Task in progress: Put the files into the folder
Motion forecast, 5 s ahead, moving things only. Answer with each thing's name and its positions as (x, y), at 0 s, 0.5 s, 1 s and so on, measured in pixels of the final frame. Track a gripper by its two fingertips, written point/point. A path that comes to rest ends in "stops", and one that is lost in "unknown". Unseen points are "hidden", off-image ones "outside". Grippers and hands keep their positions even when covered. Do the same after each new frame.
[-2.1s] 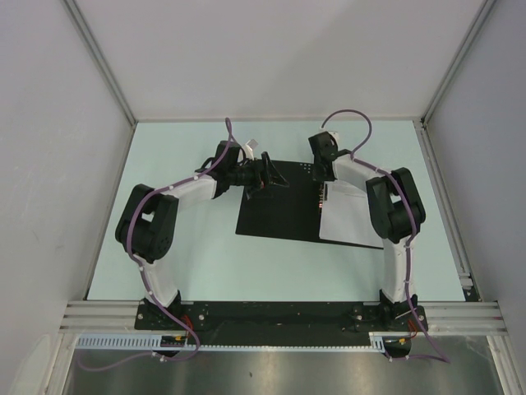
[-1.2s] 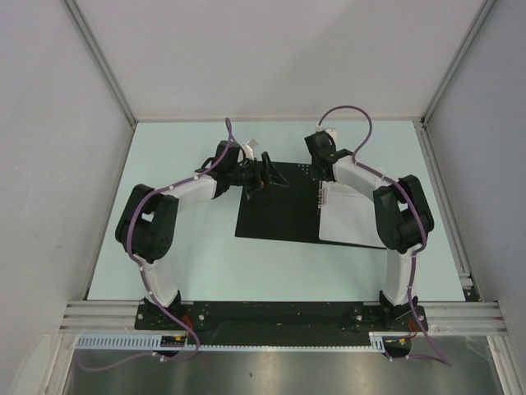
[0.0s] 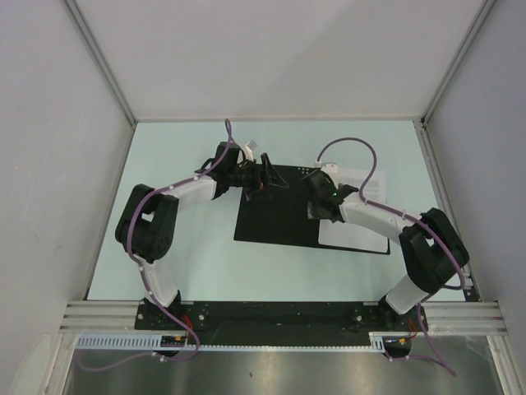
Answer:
beige folder with black interior: (314, 207) (314, 207) (314, 207) (312, 207) (312, 207) (313, 207) (315, 207) (313, 208) (298, 212) stops
white printed paper sheets: (353, 209) (353, 209) (353, 209) (353, 209) (353, 209) (353, 208) (355, 204) (352, 203) (338, 208) stops
robot's left gripper: (272, 196)/(287, 185) (272, 196)/(288, 186) (272, 196)/(288, 186) (272, 196)/(288, 186) (272, 196)/(288, 186) (273, 197)/(289, 188) (291, 210)/(305, 204) (280, 210)/(295, 201) (277, 202)/(295, 197) (275, 216)/(292, 209) (272, 215)/(288, 206)
robot's right gripper: (317, 211)/(333, 211) (320, 195)/(331, 202) (314, 193)/(318, 197) (314, 196)/(317, 200) (314, 196)/(317, 200) (317, 201)/(317, 201) (322, 209)/(322, 209) (322, 215)/(322, 215) (297, 219)/(297, 219) (303, 222)/(303, 222) (303, 225)/(303, 225)

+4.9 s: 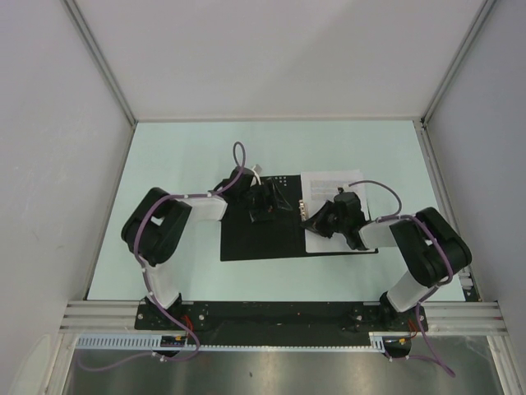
white printed paper sheets: (336, 211) (333, 207) (330, 204) stops
robot's left gripper: (273, 216)/(289, 207) (270, 213)/(286, 204) (269, 214)/(288, 206) (238, 197)/(258, 190) (207, 233)/(225, 220) (213, 236)/(229, 222) (214, 235)/(229, 221) (214, 235)/(229, 221) (212, 236)/(228, 222) (218, 234)/(232, 220) (216, 237)/(231, 223)
robot's right gripper: (304, 225)/(304, 225) (299, 221)/(299, 221) (295, 217)/(300, 221) (302, 224)/(318, 228) (280, 241)/(297, 230) (298, 215)/(307, 213) (292, 206)/(298, 205) (296, 206)/(297, 205) (298, 204)/(298, 204) (297, 202)/(297, 202) (296, 200)/(296, 200)

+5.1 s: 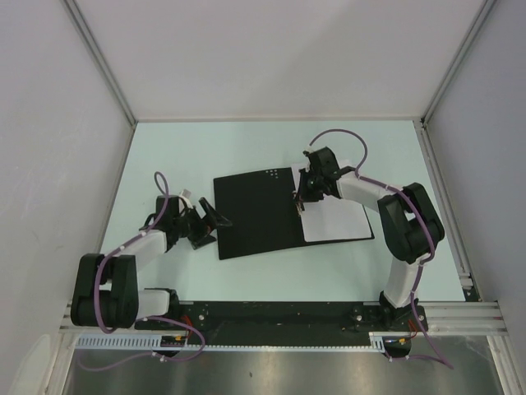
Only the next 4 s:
beige folder with black interior: (290, 209) (288, 208) (285, 207) (279, 205) (278, 197) (278, 178) (277, 164) stops
white printed paper sheets: (330, 201) (326, 202) (321, 205) (313, 204) (303, 195) (295, 186) hidden hidden hidden
robot's left gripper: (215, 238)/(230, 223) (227, 235)/(236, 225) (229, 218)/(229, 218) (225, 214)/(225, 214) (217, 211)/(223, 205) (192, 193)/(212, 182) (200, 207)/(219, 197) (221, 208)/(241, 203) (246, 193)/(266, 201)
robot's right gripper: (296, 200)/(296, 200) (295, 199)/(295, 199) (281, 207)/(302, 203) (254, 264)/(273, 242) (256, 238)/(256, 238) (263, 209)/(263, 209) (291, 193)/(294, 196) (315, 189)/(332, 195) (348, 199)/(373, 199)

